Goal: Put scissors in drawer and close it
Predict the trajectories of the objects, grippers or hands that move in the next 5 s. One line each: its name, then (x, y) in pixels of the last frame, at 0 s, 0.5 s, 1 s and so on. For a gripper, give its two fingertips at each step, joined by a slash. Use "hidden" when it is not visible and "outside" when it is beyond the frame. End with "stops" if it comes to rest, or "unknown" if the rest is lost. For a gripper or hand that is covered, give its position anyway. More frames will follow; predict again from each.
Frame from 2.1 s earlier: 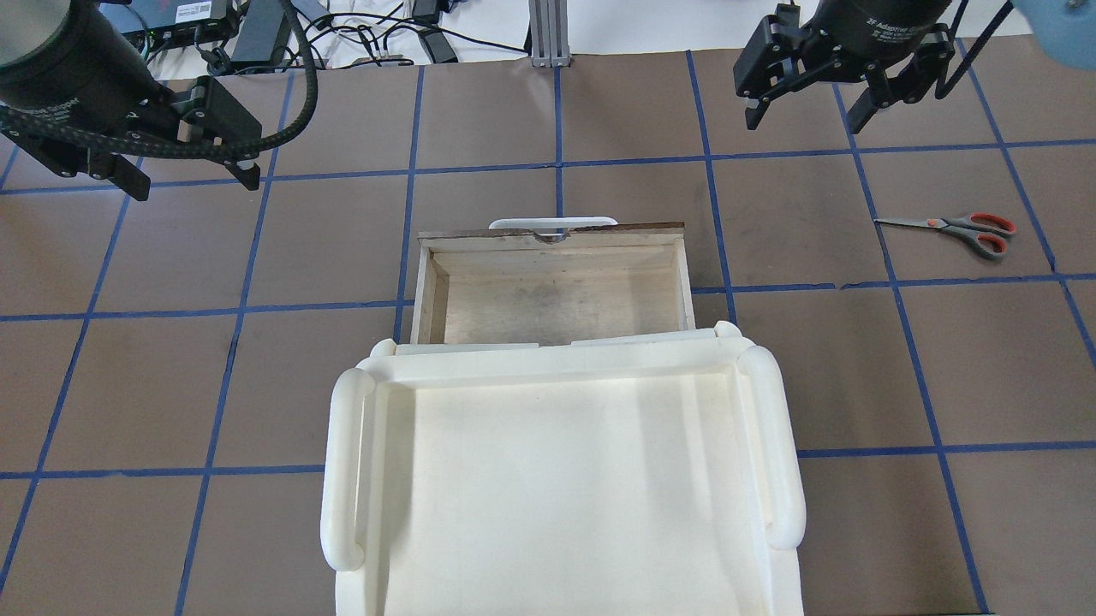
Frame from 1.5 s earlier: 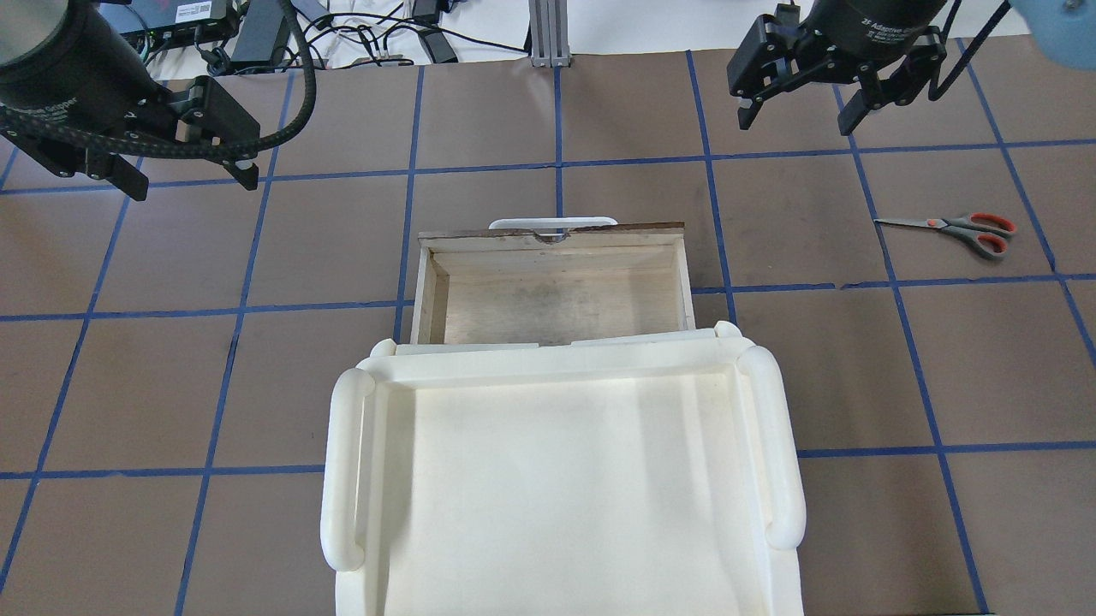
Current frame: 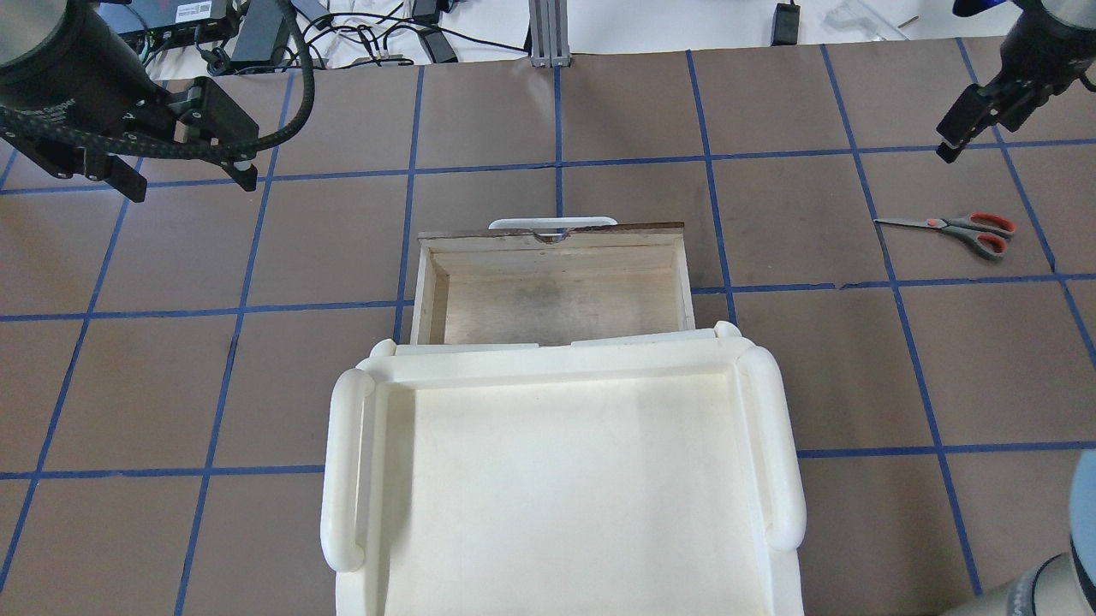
scissors with orange-grey handles: (956, 231) (956, 231) (956, 231) (956, 231) (956, 231) (956, 231) (956, 231) (965, 220) (975, 207) (978, 192) (943, 157)
robot's right gripper: (947, 155)/(1007, 127) (976, 172)/(1018, 134) (978, 206)/(989, 159) (965, 220)/(964, 169) (959, 228)/(954, 180) (959, 237)/(954, 191) (954, 241)/(951, 199) (953, 234)/(952, 211) (957, 231)/(956, 212) (977, 198)/(978, 178) (929, 163)/(933, 142)

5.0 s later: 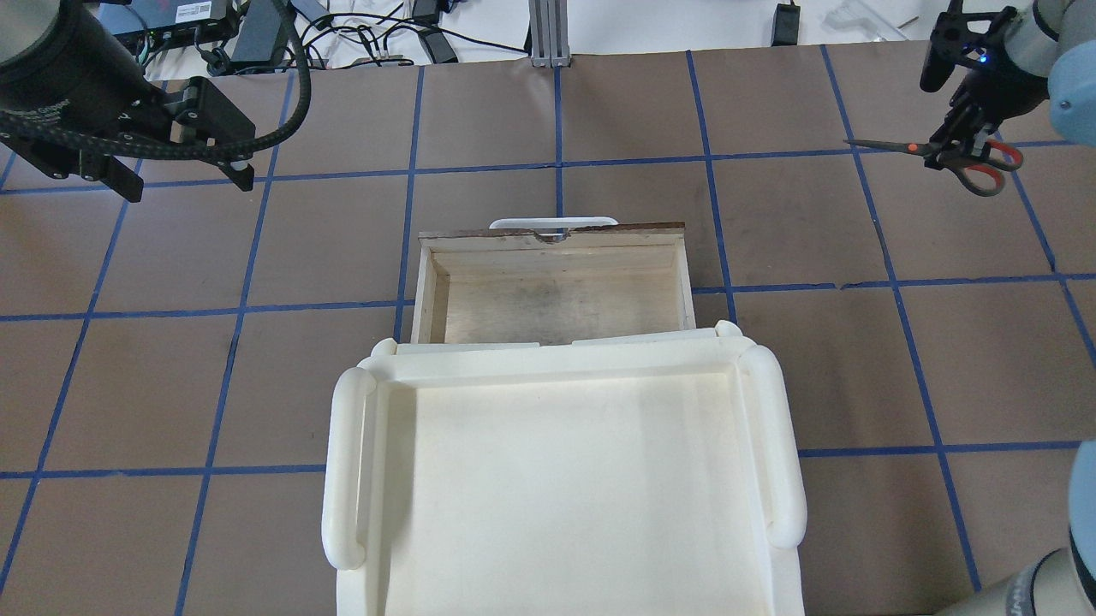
scissors with orange-grey handles: (947, 157) (832, 152) (713, 161) (620, 209) (558, 242) (560, 258) (568, 261) (575, 272) (570, 277) (566, 285) (566, 299)
robot's left gripper: (140, 193)/(243, 182) (139, 194)/(243, 182) (139, 193)/(243, 182) (139, 193)/(243, 182) (139, 194)/(243, 183) (139, 194)/(243, 183) (139, 194)/(243, 182) (139, 194)/(243, 183) (139, 194)/(243, 183) (149, 205)/(251, 193) (145, 221)/(249, 204)
robot's right gripper: (932, 163)/(936, 143) (814, 157)/(824, 136) (695, 169)/(708, 149) (605, 219)/(616, 197) (549, 256)/(554, 232) (555, 271)/(555, 247) (567, 274)/(566, 250) (573, 286)/(574, 263) (569, 292)/(569, 269) (565, 298)/(565, 275) (559, 308)/(559, 277)

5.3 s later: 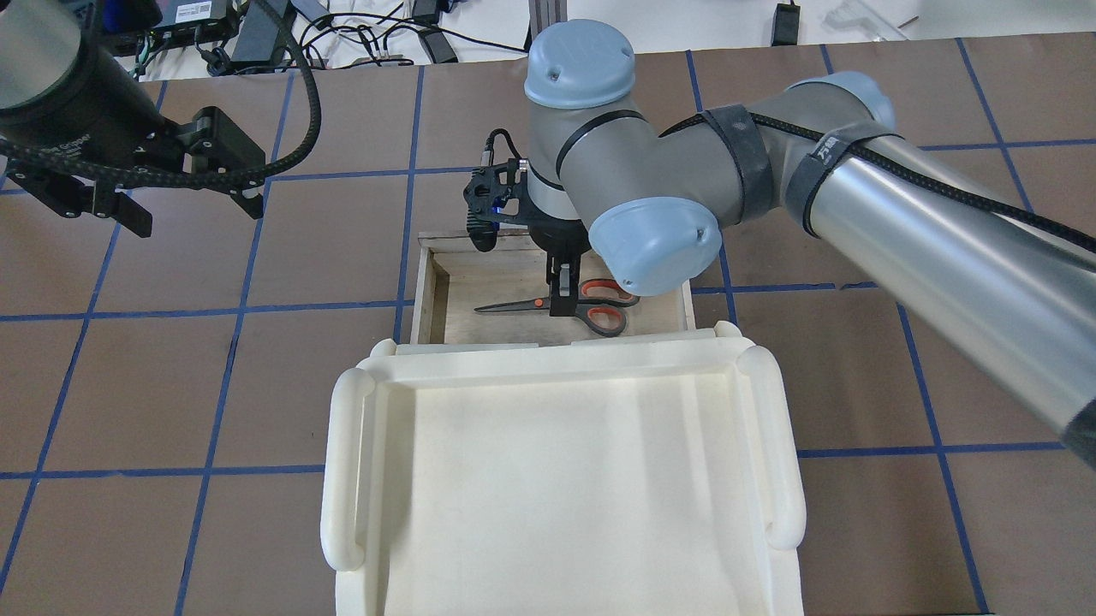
scissors with orange-grey handles: (567, 306) (567, 306) (567, 306) (567, 306) (567, 306) (567, 306) (567, 306) (567, 306) (567, 306) (564, 312) (563, 329)
wooden drawer with white handle: (553, 289) (553, 289) (553, 289) (553, 289) (553, 289) (553, 289) (553, 289) (553, 289) (553, 289) (550, 295) (548, 311)
robot's left gripper: (150, 228)/(253, 210) (189, 232)/(285, 208) (289, 195)/(374, 172) (405, 157)/(481, 141) (473, 144)/(541, 131) (496, 150)/(559, 145) (503, 166)/(563, 165) (504, 218)/(563, 212) (518, 245)/(576, 236) (520, 260)/(580, 253) (518, 263)/(582, 257)
robot's right gripper: (559, 313)/(559, 271) (555, 276)/(560, 224) (650, 180)/(676, 130) (750, 116)/(812, 83) (770, 114)/(861, 108) (769, 129)/(864, 134) (769, 136)/(863, 141) (768, 138)/(863, 142) stops

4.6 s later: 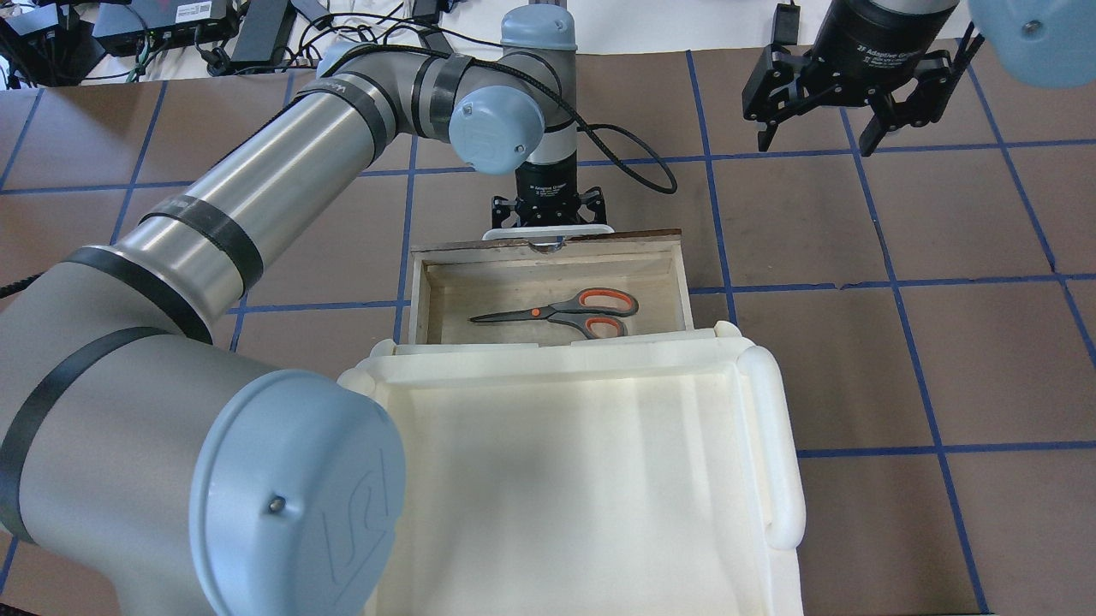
wooden drawer with white handle: (550, 296) (548, 313) (550, 344) (552, 376) (553, 395) stops
robot's left gripper: (518, 262)/(579, 255) (518, 265)/(583, 258) (522, 286)/(591, 281) (525, 315)/(597, 310) (516, 336)/(588, 330) (522, 307)/(592, 300) (504, 235)/(578, 225) (449, 216)/(536, 203) (382, 238)/(475, 227) (293, 186)/(387, 179) (261, 174)/(356, 170)

